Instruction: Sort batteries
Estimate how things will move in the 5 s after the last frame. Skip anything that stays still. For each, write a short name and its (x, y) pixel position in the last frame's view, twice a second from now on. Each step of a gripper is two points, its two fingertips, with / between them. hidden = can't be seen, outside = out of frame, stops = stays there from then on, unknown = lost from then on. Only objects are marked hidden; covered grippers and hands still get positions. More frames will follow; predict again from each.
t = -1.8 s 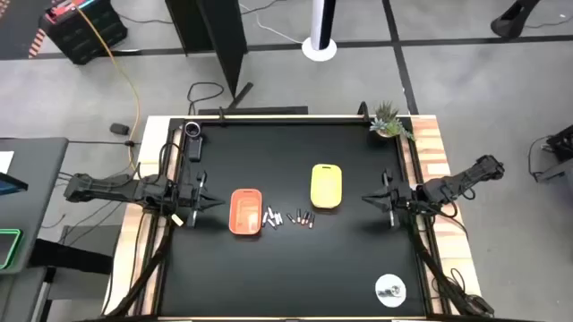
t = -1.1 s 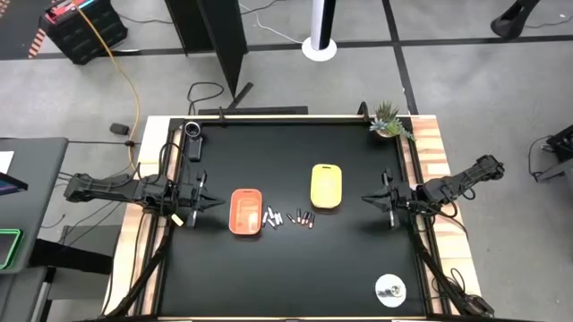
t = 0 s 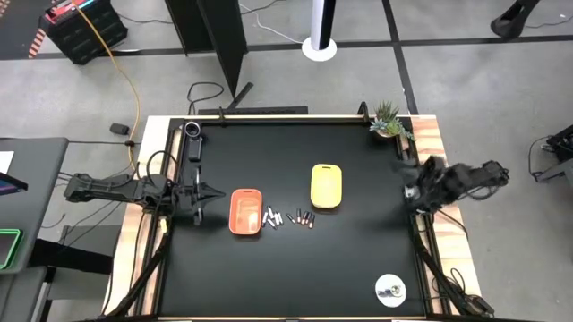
left gripper: (226, 193)/(226, 195) (220, 186)/(220, 188) stops
right gripper: (392, 163)/(391, 165) (343, 184)/(343, 186) (327, 207)/(329, 213) (311, 231)/(314, 241) (309, 227)/(313, 238) (311, 223)/(309, 234) (309, 223)/(309, 231) (306, 222)/(313, 229) stops

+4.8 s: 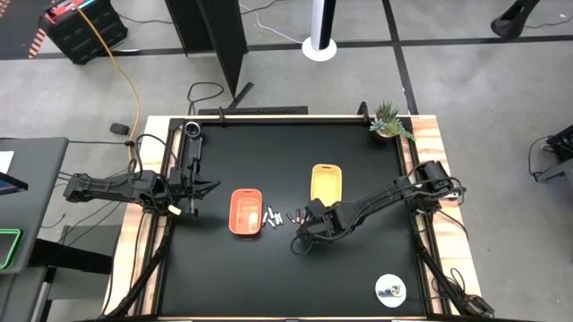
left gripper: (221, 182)/(221, 183) (221, 182)/(221, 183) (221, 182)/(221, 183) (221, 182)/(221, 183) (221, 182)/(221, 183) (221, 182)/(221, 183) (221, 182)/(221, 183) (223, 183)/(223, 185) (225, 185)/(225, 187) (229, 187)/(229, 189) (239, 190)/(239, 192)
right gripper: (306, 222)/(315, 227) (307, 222)/(315, 227) (307, 222)/(315, 226) (307, 222)/(315, 226) (308, 223)/(314, 227) (307, 226)/(312, 229) (304, 230)/(309, 233) (311, 217)/(316, 220) (319, 204)/(324, 207) (322, 198)/(329, 201) (319, 201)/(331, 204)

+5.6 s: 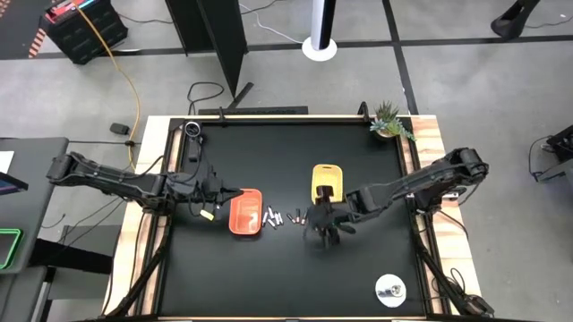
right gripper: (325, 244)/(338, 242) (320, 243)/(332, 240) (314, 232)/(325, 230) (307, 225)/(318, 224) (305, 222)/(315, 220) (304, 221)/(314, 218) (304, 221)/(314, 218) (305, 221)/(313, 219) (305, 221)/(312, 219) (304, 224)/(312, 223) (303, 227)/(313, 226)

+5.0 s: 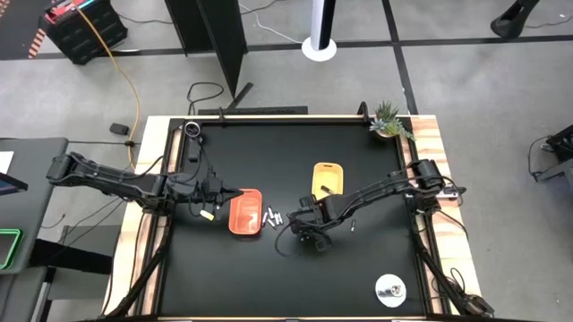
right gripper: (303, 227)/(313, 226) (302, 230)/(312, 229) (306, 240)/(316, 240) (314, 263)/(324, 265) (310, 284)/(319, 290) (308, 276)/(316, 284) (307, 272)/(314, 279) (307, 270)/(312, 275) (306, 269)/(309, 274) (303, 262)/(307, 266) (301, 252)/(304, 257)

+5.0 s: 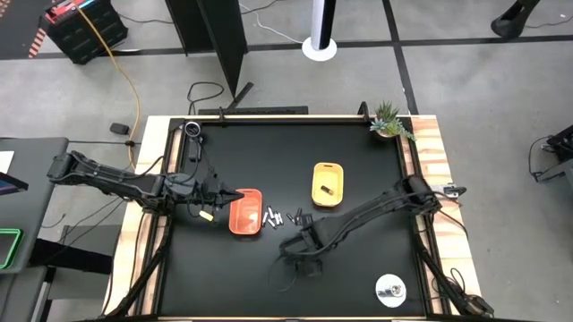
right gripper: (301, 252)/(304, 257) (318, 215)/(321, 219) (322, 204)/(328, 208) (323, 201)/(332, 204) (329, 212)/(341, 214) (341, 230)/(352, 232) (348, 227)/(359, 231) (348, 224)/(358, 228) stops

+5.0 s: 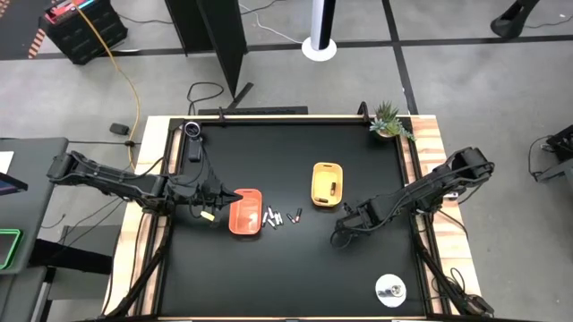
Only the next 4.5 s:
left gripper: (244, 197)/(244, 199) (244, 197)/(244, 199) (244, 197)/(244, 199) (244, 197)/(244, 199) (244, 199)/(243, 205) (244, 202)/(242, 212) (244, 205)/(243, 215) stops
right gripper: (350, 224)/(355, 226) (347, 224)/(353, 226) (345, 224)/(350, 226) (342, 224)/(347, 225) (328, 202)/(335, 202) (320, 214)/(331, 213) (309, 233)/(320, 232) (295, 226)/(305, 224) (295, 223)/(304, 222) (294, 221)/(304, 219)

